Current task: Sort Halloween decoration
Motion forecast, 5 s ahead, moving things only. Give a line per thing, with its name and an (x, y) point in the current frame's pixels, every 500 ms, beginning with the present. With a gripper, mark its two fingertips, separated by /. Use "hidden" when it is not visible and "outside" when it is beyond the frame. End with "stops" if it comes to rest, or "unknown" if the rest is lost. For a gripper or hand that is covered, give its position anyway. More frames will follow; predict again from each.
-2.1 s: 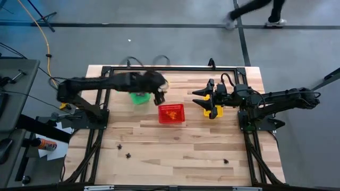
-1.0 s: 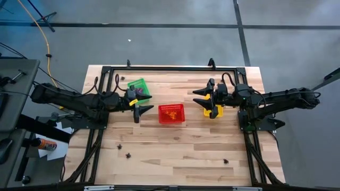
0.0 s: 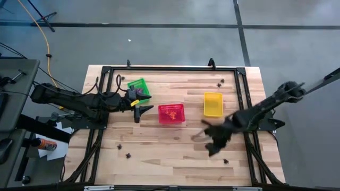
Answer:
robot's right gripper: (209, 154)/(212, 152) (221, 164)/(226, 162) (221, 161)/(228, 159) (222, 160)/(228, 158) (224, 165)/(230, 162) (222, 163)/(228, 160) (223, 163)/(228, 160) (223, 164)/(228, 160) (225, 162)/(227, 161) (224, 159)/(224, 159) (210, 143)/(210, 143)

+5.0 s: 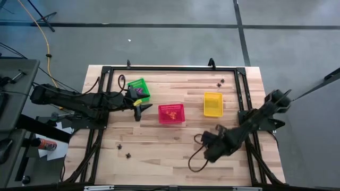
black toy spider: hidden (194, 111) (191, 103) (191, 103) (193, 92) hidden hidden (210, 103) hidden hidden hidden
robot's right gripper: (210, 143)/(210, 143) (196, 121)/(196, 121) (192, 103)/(192, 103) (192, 102)/(192, 102) (193, 91)/(193, 91) (212, 97)/(212, 97) (211, 101)/(211, 101) (209, 102)/(213, 101) (204, 82)/(207, 80) (197, 99)/(197, 93) (194, 102)/(194, 96)

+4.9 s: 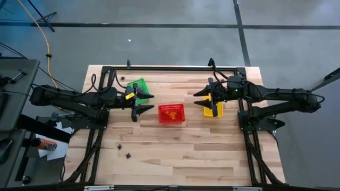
robot's left gripper: (154, 97)/(154, 106) (152, 87)/(155, 94) (129, 58)/(136, 61) (124, 72)/(131, 75) (121, 76)/(128, 78) (121, 75)/(127, 77) (121, 77)/(125, 78) (123, 78)/(126, 80) (123, 80)/(124, 80) (123, 70)/(123, 70) (120, 81)/(121, 82)
robot's right gripper: (194, 102)/(194, 96) (194, 101)/(194, 95) (193, 90)/(195, 86) (192, 96)/(195, 92) (190, 95)/(193, 92) stops

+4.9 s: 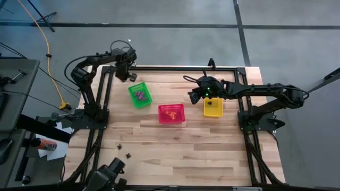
black toy spider: hidden (123, 80) (123, 80) (123, 80) (123, 80) (123, 80) (126, 81) (130, 81) stops
robot's left gripper: (122, 80)/(122, 80) (122, 79)/(126, 81) (123, 79)/(126, 80) (121, 79)/(125, 80) (122, 77)/(125, 78) (123, 81)/(127, 82) (129, 85)/(133, 86) (131, 79)/(134, 80) (129, 74)/(133, 75) (130, 75)/(134, 75) (130, 78)/(134, 78)

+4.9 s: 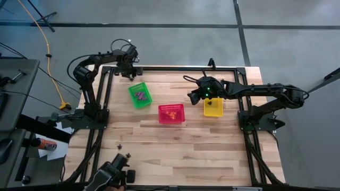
robot's left gripper: (130, 78)/(134, 78) (132, 77)/(132, 77) (132, 72)/(132, 72) (130, 79)/(132, 79) (129, 80)/(134, 81) (130, 80)/(134, 81) (128, 80)/(131, 81) (128, 80)/(129, 81) (128, 80)/(128, 80) (129, 77)/(129, 77) (128, 82)/(128, 82)

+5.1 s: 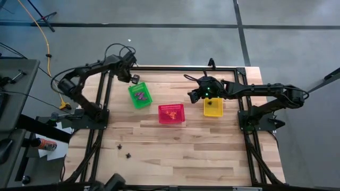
robot's left gripper: (127, 81)/(127, 81) (129, 92)/(129, 92) (133, 85)/(133, 85) (126, 85)/(130, 86) (129, 82)/(133, 86) (128, 85)/(132, 89) (129, 85)/(132, 89) (129, 85)/(131, 88) (129, 85)/(131, 87) (128, 74)/(131, 76) (148, 62)/(150, 63)

